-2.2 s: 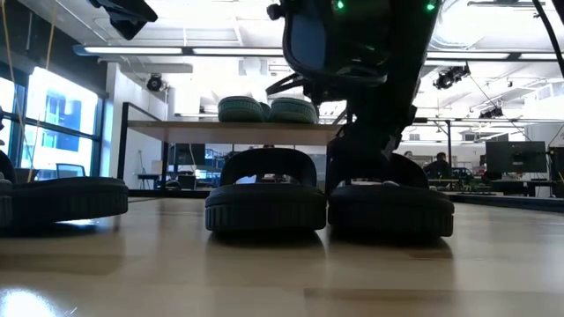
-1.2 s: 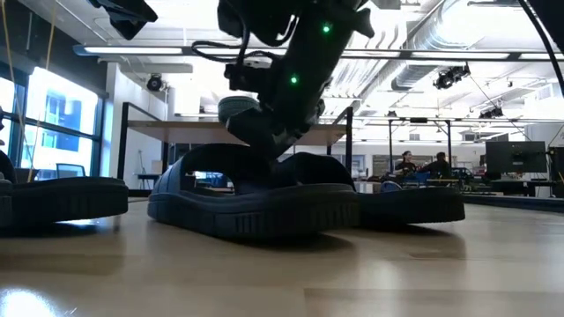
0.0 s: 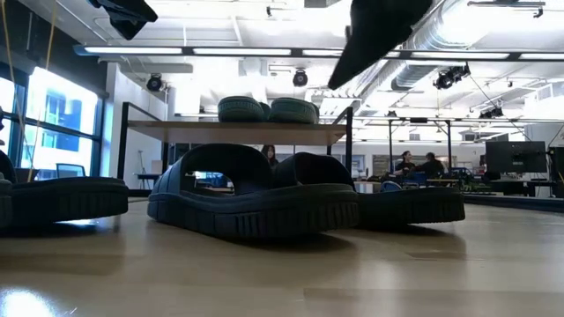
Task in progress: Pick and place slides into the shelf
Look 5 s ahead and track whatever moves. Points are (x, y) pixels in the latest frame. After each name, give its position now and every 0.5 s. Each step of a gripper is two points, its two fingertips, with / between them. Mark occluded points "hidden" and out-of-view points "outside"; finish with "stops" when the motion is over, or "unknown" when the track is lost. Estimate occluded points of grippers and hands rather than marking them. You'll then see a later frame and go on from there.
black slide sandal: (363, 195) (363, 195) (359, 193) (328, 166) (298, 139) (301, 169) (308, 185) (312, 189) stops
robot's right gripper: (330, 86)/(329, 88) (340, 163)/(333, 150) (312, 166)/(307, 154) (296, 163)/(296, 161) (289, 123)/(289, 123) (300, 155)/(300, 155) (308, 162)/(308, 162) (311, 164)/(311, 164) (308, 167)/(311, 160) (310, 160)/(312, 152) (318, 119)/(320, 111)

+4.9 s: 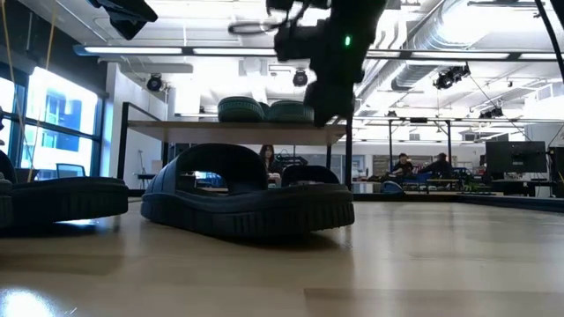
robot's left gripper: (157, 19)/(157, 19) (157, 19)/(157, 19) (157, 19)/(157, 19) (157, 19)/(157, 19) (157, 19)/(157, 19) (157, 19)/(157, 19) (157, 19)/(157, 19) (157, 19)/(157, 19) (157, 19)/(157, 19) (158, 19)/(158, 19) (175, 0)/(175, 0)
robot's right gripper: (316, 129)/(319, 121) (336, 84)/(339, 83) (331, 110)/(331, 110) (314, 180)/(314, 180) (313, 200)/(313, 200) (313, 199)/(313, 199) (314, 198)/(314, 198) (309, 192)/(309, 192) (346, 112)/(346, 112) (370, 33)/(370, 33) outside

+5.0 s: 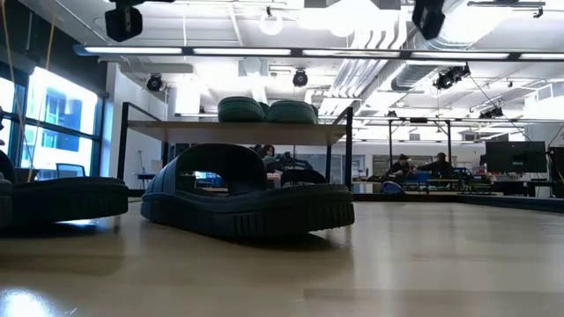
black slide sandal: (245, 195) (245, 195) (245, 195) (245, 195) (245, 195) (245, 195) (235, 187) (223, 178) (201, 79) (163, 111) (202, 150)
robot's left gripper: (175, 0)/(175, 0) outside outside outside (194, 34)/(192, 28) (224, 128)/(234, 129) (222, 165)/(231, 177) (228, 158)/(229, 159) (221, 80)/(221, 80) (187, 106)/(187, 107) (225, 140)/(225, 140)
robot's right gripper: outside (380, 10)/(380, 10) (381, 28)/(381, 28) (385, 38)/(385, 38) (386, 41)/(386, 41) (389, 48)/(389, 48) (392, 53)/(392, 53) (392, 54)/(392, 54) (393, 56)/(393, 56) stops

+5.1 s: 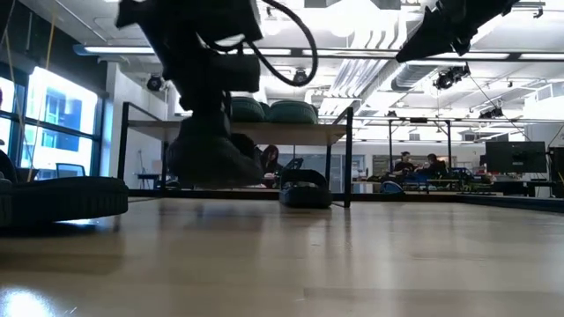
black slide sandal: (214, 156) (224, 172) (232, 185) (234, 188) (234, 188) (234, 188) (234, 188) (234, 188) (237, 188) (242, 188) (248, 188)
robot's left gripper: (230, 142)/(230, 142) (238, 148)/(238, 148) (244, 163)/(244, 167) (246, 154)/(246, 165) (248, 139)/(247, 152) (225, 101)/(225, 106) (139, 96)/(138, 96) (185, 169)/(185, 169) (217, 203)/(217, 203) (242, 204)/(242, 204) (258, 193)/(258, 193)
robot's right gripper: (395, 60)/(395, 60) (397, 61)/(397, 61) (400, 67)/(400, 67) (400, 67)/(400, 67) (400, 67)/(400, 67) (400, 67)/(400, 67) (412, 79)/(412, 79) (415, 80)/(415, 80) stops

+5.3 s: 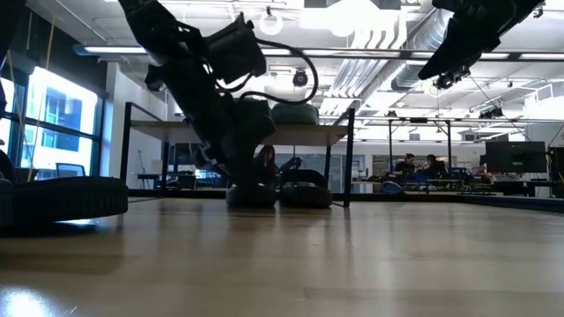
robot's left gripper: (258, 193)/(258, 193) (228, 172)/(228, 172) (212, 162)/(213, 162) (214, 179)/(215, 179) (240, 193)/(240, 193) (250, 188)/(250, 188) (256, 170)/(256, 170) (258, 110)/(258, 110) (221, 11)/(221, 11) (158, 15)/(158, 15) (91, 68)/(91, 68)
robot's right gripper: (418, 78)/(418, 78) (421, 81)/(421, 81) (427, 79)/(427, 79) (427, 77)/(427, 77) (428, 77)/(428, 77) (428, 77)/(428, 77) (429, 77)/(429, 77) (429, 77)/(429, 77) (432, 68)/(432, 68) (427, 63)/(427, 63) (417, 74)/(417, 74)

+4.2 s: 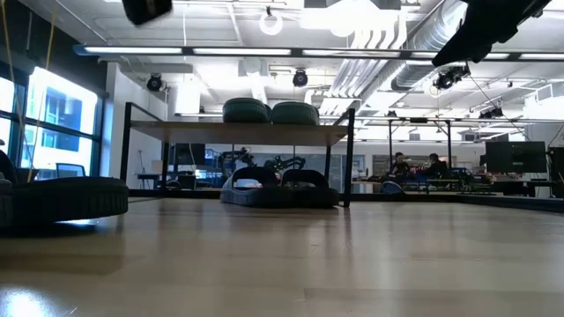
black slide sandal: (55, 196) (55, 196) (55, 196) (55, 196) (55, 196) (55, 196) (55, 196) (53, 196) (50, 195) (97, 107) (210, 32)
robot's left gripper: (199, 1)/(199, 1) (140, 40)/(140, 40) (64, 67)/(64, 67) outside outside outside outside outside outside (104, 99)/(104, 99) outside
robot's right gripper: (432, 63)/(432, 63) (424, 66)/(424, 66) (409, 80)/(409, 80) (387, 102)/(387, 102) (384, 108)/(384, 108) stops

